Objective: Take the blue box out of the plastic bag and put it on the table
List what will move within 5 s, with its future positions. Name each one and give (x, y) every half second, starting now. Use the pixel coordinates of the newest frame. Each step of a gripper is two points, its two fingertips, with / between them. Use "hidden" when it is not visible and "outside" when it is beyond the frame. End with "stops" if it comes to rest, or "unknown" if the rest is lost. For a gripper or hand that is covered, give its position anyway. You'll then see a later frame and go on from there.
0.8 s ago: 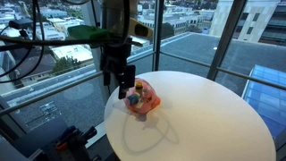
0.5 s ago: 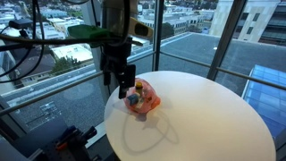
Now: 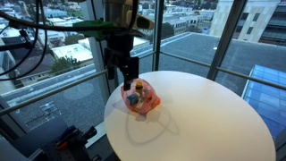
gripper: (125, 91)/(111, 81) (138, 74)/(124, 69) (143, 81)/(131, 76) (143, 83)/(131, 78) (142, 88)/(131, 82) (142, 96)/(131, 90) (140, 99)/(130, 92) (136, 100)/(127, 93) (136, 102)/(127, 96) (135, 101)/(130, 97) (136, 95)/(132, 92)

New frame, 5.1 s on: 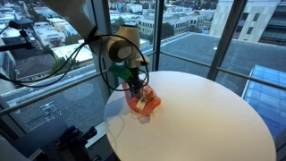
blue box: (135, 93) (135, 90) (136, 98) (140, 99) (147, 101) (155, 107) (161, 121) (168, 134) (169, 137) (170, 140) (170, 140)
gripper: (136, 93)/(131, 90) (136, 90)/(131, 87) (139, 98)/(133, 95) (142, 102)/(137, 99) (149, 99)/(143, 95) (160, 109)/(154, 104) (167, 125)/(162, 118) (170, 139)/(166, 131) (173, 146)/(167, 135) (175, 139)/(165, 123) (165, 120)/(154, 107)

